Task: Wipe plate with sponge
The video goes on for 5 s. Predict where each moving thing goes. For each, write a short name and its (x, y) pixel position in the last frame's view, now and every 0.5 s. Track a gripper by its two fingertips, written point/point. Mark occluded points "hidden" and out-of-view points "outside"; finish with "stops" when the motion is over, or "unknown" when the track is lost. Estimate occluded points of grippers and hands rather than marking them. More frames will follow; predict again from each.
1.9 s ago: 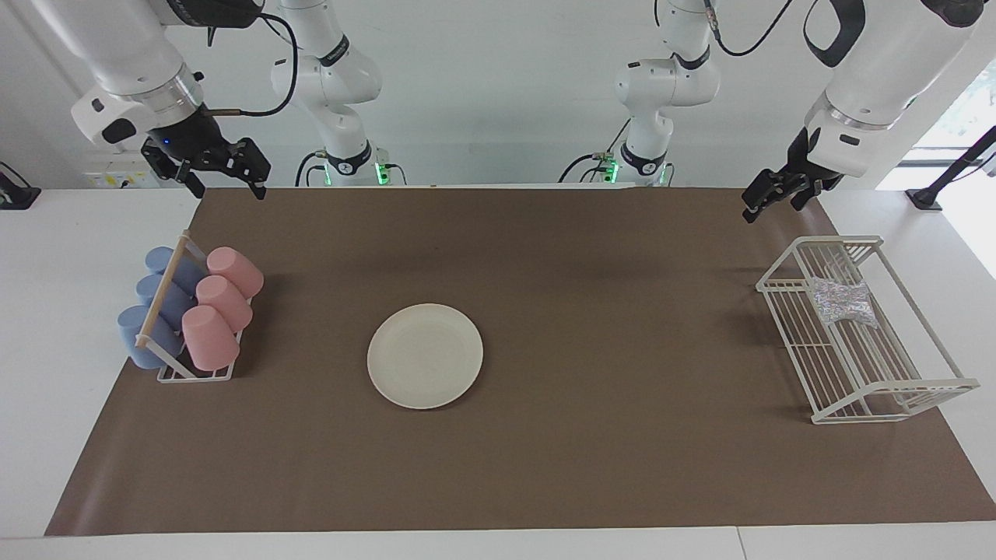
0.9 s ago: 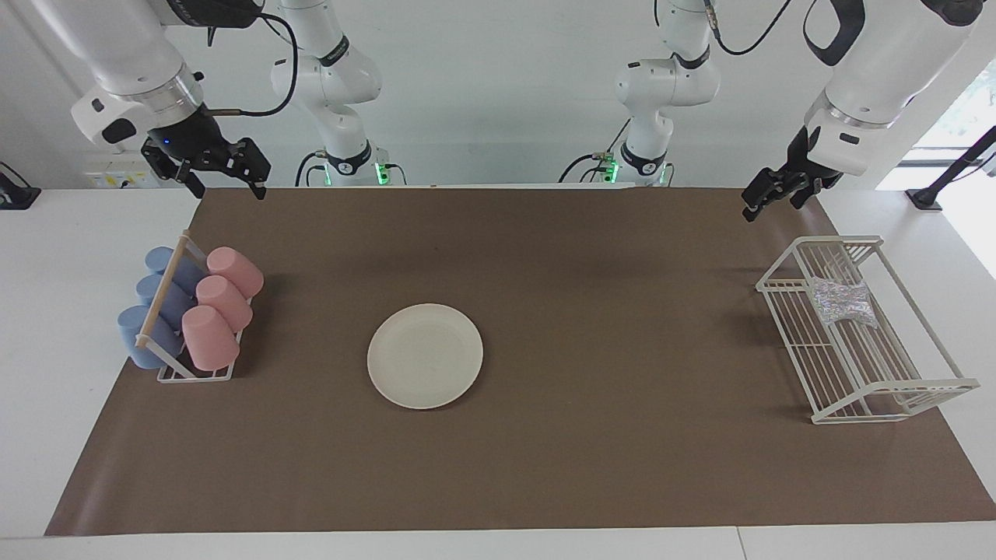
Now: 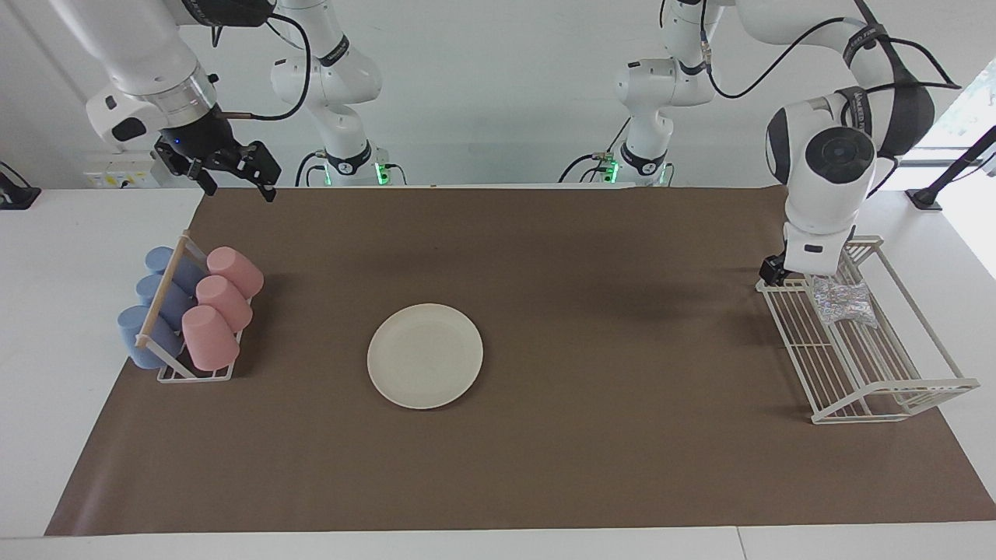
silver mesh sponge: (842, 302) (842, 302) (842, 302) (848, 302) (854, 300) (814, 261) (759, 222) (684, 212) (632, 199) (597, 195) (582, 183)
robot's left gripper: (785, 288)/(830, 262) (804, 306)/(852, 282) (815, 309)/(850, 292) (830, 301)/(831, 301) (841, 289)/(843, 288) (799, 237)/(800, 236) (765, 201)/(766, 200) (709, 199)/(709, 199) (656, 187)/(655, 187) (611, 174)/(611, 175) (599, 166)/(598, 167)
robot's right gripper: (220, 191)/(275, 198) (259, 183)/(309, 198) (286, 174)/(320, 201) (313, 165)/(331, 202) (307, 167)/(329, 203) (315, 165)/(328, 204) (346, 155)/(358, 195) (414, 139)/(422, 178) (476, 132)/(483, 166) (522, 138)/(530, 168) (550, 149)/(562, 178)

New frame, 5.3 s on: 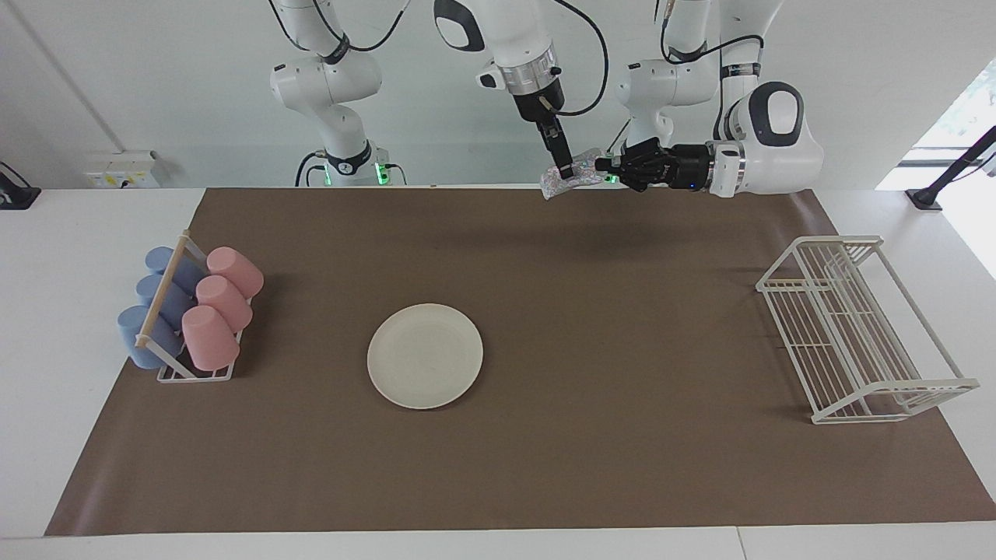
silver mesh sponge: (573, 174) (577, 173) (579, 173) (553, 181) (510, 196) (462, 272) (442, 315) (431, 332) (420, 343) (411, 344) (446, 333)
robot's left gripper: (598, 166)/(598, 167) (598, 164)/(598, 165) (598, 165)/(598, 166) (605, 151)/(602, 178) (607, 152)/(605, 181) (617, 175)/(628, 198) (671, 193)/(695, 209) (714, 207)/(748, 215) (722, 235)/(757, 232) (718, 244)/(752, 238) (715, 262)/(748, 256)
robot's right gripper: (554, 150)/(566, 176) (566, 165)/(569, 171) (567, 169)/(567, 169) (561, 169)/(561, 169) (500, 190)/(501, 191) (436, 276)/(437, 277) (422, 317)/(422, 317) (432, 337)/(432, 338) (401, 352)/(402, 352) (413, 349)/(413, 349) (440, 340)/(440, 340)

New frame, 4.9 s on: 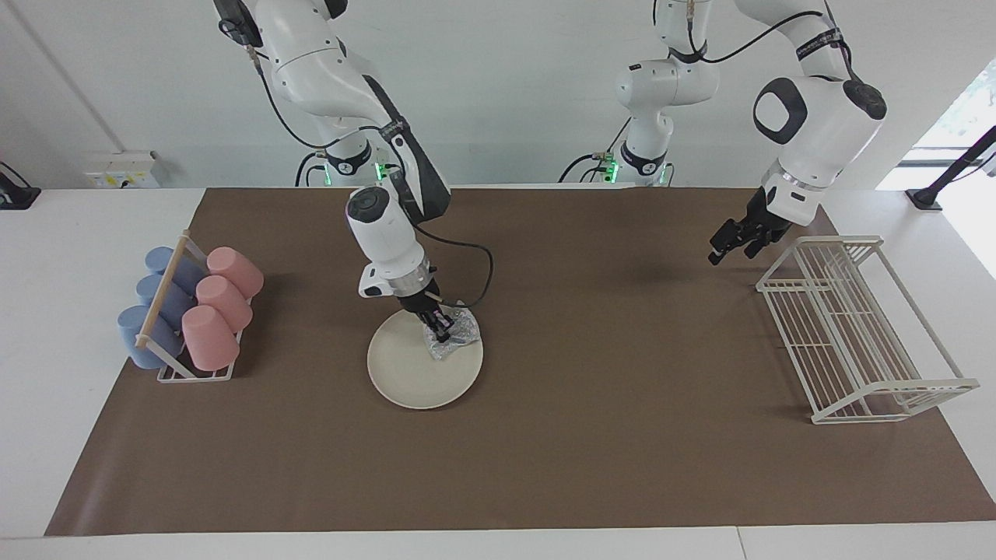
silver mesh sponge: (451, 331) (409, 347) (423, 343) (438, 334) (452, 314) (479, 254) (503, 206) (507, 196) stops
robot's left gripper: (715, 262)/(748, 256) (715, 262)/(748, 256) (693, 261)/(723, 257) (663, 256)/(689, 255) (662, 256)/(688, 255) (650, 247)/(663, 249) (635, 208)/(641, 223) (612, 180)/(615, 203) (539, 173)/(552, 199) (526, 181)/(536, 197) (529, 190)/(530, 191)
robot's right gripper: (442, 338)/(442, 339) (400, 355)/(401, 355) (422, 348)/(423, 348) (442, 340)/(442, 341) (436, 325)/(436, 325) (470, 258)/(470, 259) (487, 194)/(487, 195) (495, 194)/(495, 195) stops

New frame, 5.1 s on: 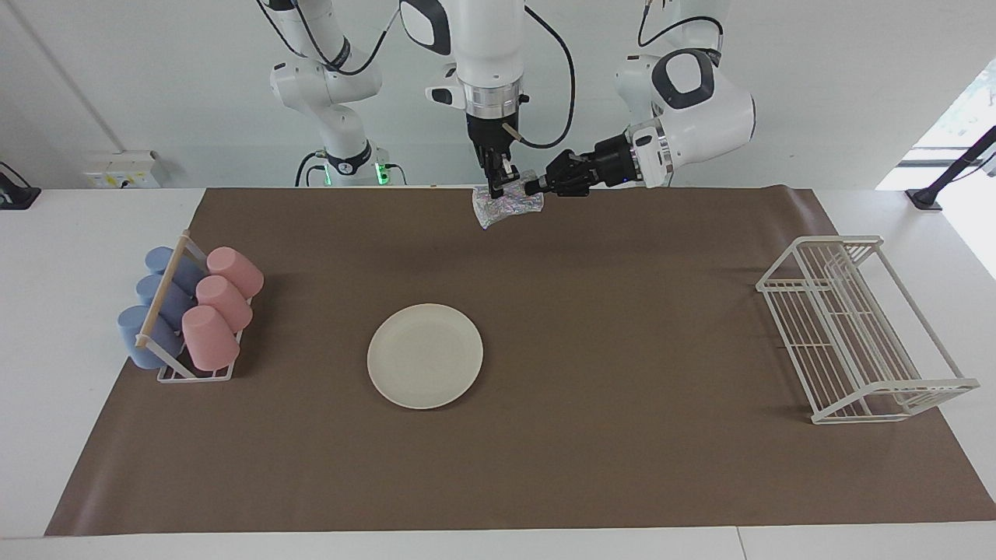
silver mesh sponge: (507, 199) (515, 204) (578, 226) (646, 247) (712, 250) (780, 247) (857, 251) (865, 287) (860, 299) (854, 300) (846, 300)
robot's left gripper: (529, 190)/(530, 191) (534, 192)/(535, 193) (592, 217)/(592, 218) (657, 235)/(658, 235) (722, 236)/(723, 236) (797, 225)/(799, 224) (853, 228)/(855, 227) (853, 272)/(855, 271) (843, 288)/(845, 287) (837, 290)/(839, 289) (825, 295)/(840, 287)
robot's right gripper: (495, 195)/(496, 196) (463, 185)/(483, 205) (323, 191)/(370, 212) (259, 180)/(317, 188) (241, 186)/(301, 188) (226, 190)/(286, 191) (210, 192)/(270, 191) (207, 192)/(267, 191) stops

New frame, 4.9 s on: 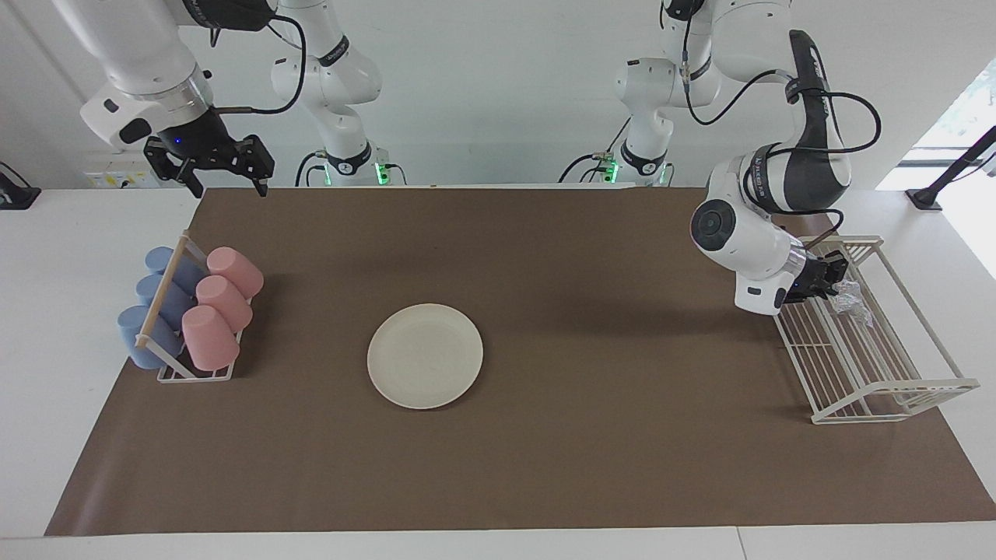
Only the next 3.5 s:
robot's left gripper: (830, 293)/(836, 290) (809, 302)/(853, 276) (790, 302)/(836, 274) (791, 285)/(834, 254) (783, 229)/(825, 206) (741, 210)/(783, 201) stops

